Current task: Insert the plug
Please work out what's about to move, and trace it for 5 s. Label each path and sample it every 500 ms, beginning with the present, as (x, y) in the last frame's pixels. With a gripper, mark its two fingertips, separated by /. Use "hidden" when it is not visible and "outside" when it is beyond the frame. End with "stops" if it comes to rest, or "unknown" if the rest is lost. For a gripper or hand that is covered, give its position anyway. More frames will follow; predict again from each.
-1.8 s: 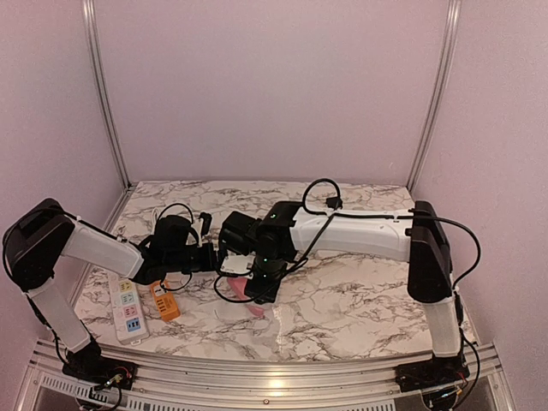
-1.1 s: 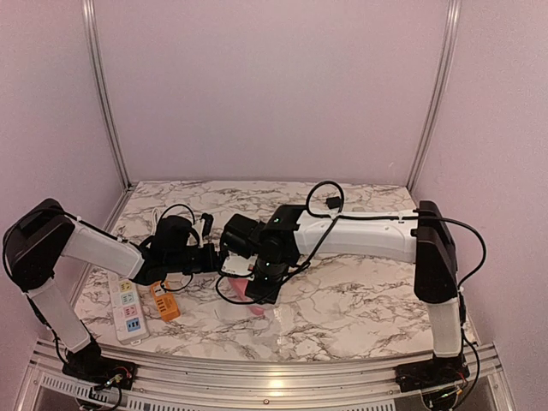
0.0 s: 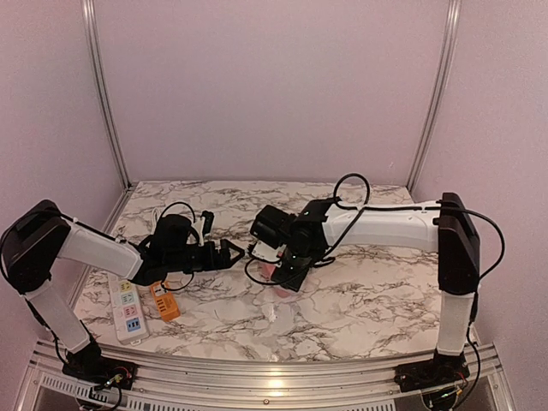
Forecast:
pink power strip: (276, 276) (319, 245) (378, 202) (398, 199) (398, 203) (395, 208) stops
red cube adapter: hidden hidden (401, 196) (419, 195) (417, 199) (413, 204) stops
robot's left gripper: (221, 257)/(244, 253) (219, 257)/(241, 253) (219, 258)/(241, 254) (218, 260)/(240, 256) (217, 260)/(239, 256) (218, 260)/(240, 256) (218, 260)/(240, 256) (218, 261)/(240, 256) (218, 260)/(240, 256) (178, 248)/(204, 235) (151, 266)/(180, 250)
robot's right gripper: (285, 286)/(293, 268) (321, 246)/(334, 232) (366, 205)/(383, 199) (383, 194)/(399, 193) (386, 205)/(401, 206) (383, 202)/(397, 203) (380, 203)/(397, 204) (380, 197)/(398, 199) (376, 182)/(403, 184) (337, 197)/(367, 193) (333, 210)/(362, 205)

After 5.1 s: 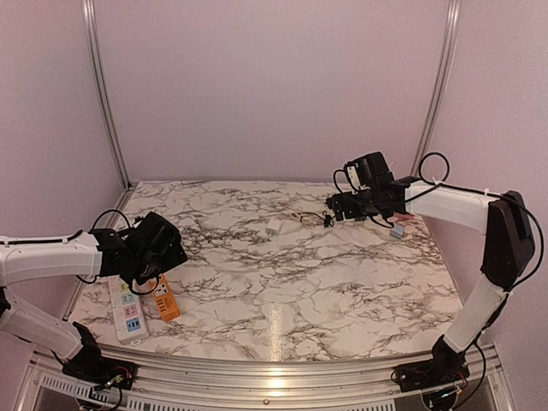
orange power strip: (163, 295) (163, 295) (166, 294) (173, 292) (187, 289) (219, 287) (249, 287) (256, 292) stops
robot's left gripper: (150, 267)/(181, 251) (148, 285)/(179, 272) (153, 289)/(179, 278) (163, 290)/(184, 282) (175, 288)/(192, 285) (213, 280)/(229, 282) (253, 286)/(268, 294) (253, 287)/(268, 295) (247, 288)/(266, 300) (234, 288)/(263, 305) (221, 274)/(254, 287)
robot's right gripper: (333, 209)/(362, 204) (332, 208)/(361, 204) (332, 212)/(360, 207) (332, 213)/(359, 208) (332, 213)/(359, 209) (332, 213)/(359, 209) (332, 213)/(360, 209) (339, 214)/(367, 212) (360, 210)/(386, 210) (346, 196)/(370, 197) (332, 205)/(353, 205)

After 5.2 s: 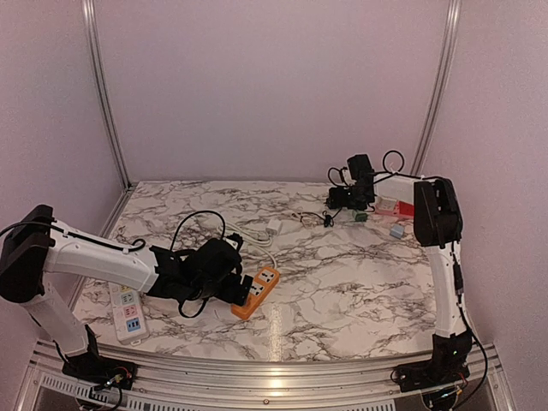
black plug adapter with cable: (334, 203) (334, 203) (333, 203) (332, 204) (326, 190) (329, 177) (319, 195) (302, 221) (295, 228) (287, 240) (283, 246)
robot's left gripper: (218, 273)/(251, 286) (216, 275)/(249, 287) (216, 275)/(249, 287) (216, 275)/(249, 287) (215, 272)/(248, 283) (214, 252)/(249, 261) (238, 237)/(269, 252) (251, 226)/(279, 253) (255, 221)/(283, 253) (265, 228)/(290, 265) (271, 229)/(290, 259)
robot's right gripper: (329, 205)/(350, 206) (327, 204)/(344, 204) (327, 202)/(340, 201) (327, 202)/(337, 201) (321, 193)/(331, 191) (324, 167)/(336, 164) (315, 205)/(327, 199) (299, 225)/(309, 219) (296, 228)/(305, 224) (285, 242)/(293, 237) (281, 247)/(290, 242)

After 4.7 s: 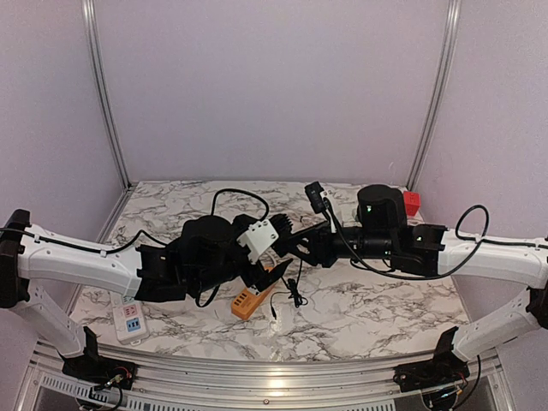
black plug adapter with cable: (283, 245) (283, 246) (283, 247) (269, 246) (254, 241) (253, 239) (255, 239) (260, 240) (264, 249) (267, 257) (268, 263)
robot's left gripper: (267, 226)/(291, 261) (276, 235)/(290, 257) (279, 239)/(288, 253) (267, 240)/(277, 252) (248, 232)/(259, 242) (248, 232)/(259, 242) (252, 235)/(262, 246) (257, 234)/(265, 246) (262, 242)/(269, 254) (272, 258)/(276, 271) (270, 257)/(273, 273)
robot's right gripper: (283, 245)/(291, 240) (278, 250)/(287, 245) (276, 248)/(287, 242) (277, 241)/(301, 233) (280, 193)/(305, 203) (271, 168)/(286, 188) (267, 183)/(294, 189) (279, 203)/(307, 186) (295, 247)/(316, 208) (295, 271)/(305, 229) (289, 244)/(297, 204)

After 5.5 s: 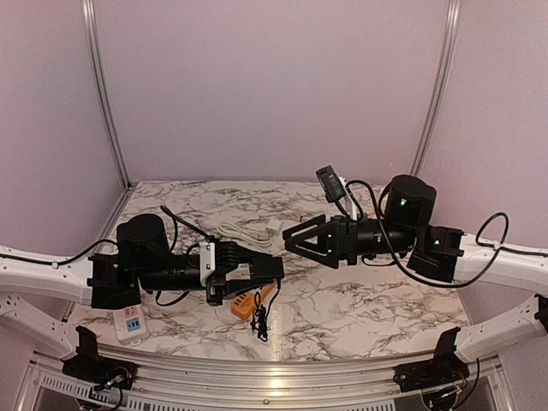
orange power strip: (255, 292) (255, 292) (255, 292) (255, 292) (255, 292) (255, 292) (255, 292) (255, 292) (259, 290) (271, 296) (277, 305)
black plug adapter with cable: (267, 267) (267, 268) (266, 262) (266, 264) (273, 257) (303, 240) (339, 222) (357, 213) (359, 209) (354, 216) (344, 244)
robot's left gripper: (272, 261)/(273, 281) (273, 260)/(274, 280) (271, 253)/(274, 274) (271, 252)/(274, 274) (251, 231)/(266, 285) (231, 229)/(259, 266) (235, 262)/(260, 291) (237, 283)/(258, 308) (244, 293)/(258, 309) (253, 299)/(262, 314) (258, 302)/(266, 324)
robot's right gripper: (287, 244)/(285, 236) (279, 251)/(273, 249) (280, 260)/(274, 260) (274, 264)/(272, 265) (277, 260)/(277, 260) (318, 232)/(322, 229) (351, 221)/(357, 218) (358, 216)/(364, 213) (362, 212)/(368, 209) (356, 219)/(361, 214) (349, 248)/(352, 241)

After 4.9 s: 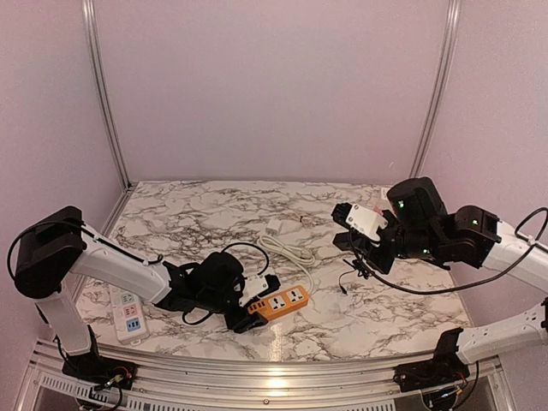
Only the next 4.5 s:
black plug adapter with cable: (347, 241) (329, 264) (296, 280) (285, 288) (278, 295) (275, 295) (273, 296) stops
robot's left gripper: (258, 303)/(266, 323) (244, 292)/(259, 320) (231, 286)/(249, 314) (223, 278)/(242, 305) (215, 270)/(236, 293) (214, 269)/(236, 291) (214, 268)/(236, 290) (211, 266)/(234, 286) stops
robot's right gripper: (350, 245)/(353, 238) (333, 268)/(333, 260) (300, 283)/(298, 276) (283, 292)/(281, 285) (279, 299)/(276, 292) (279, 298)/(276, 291) (276, 299)/(273, 292) (273, 298)/(270, 292) stops

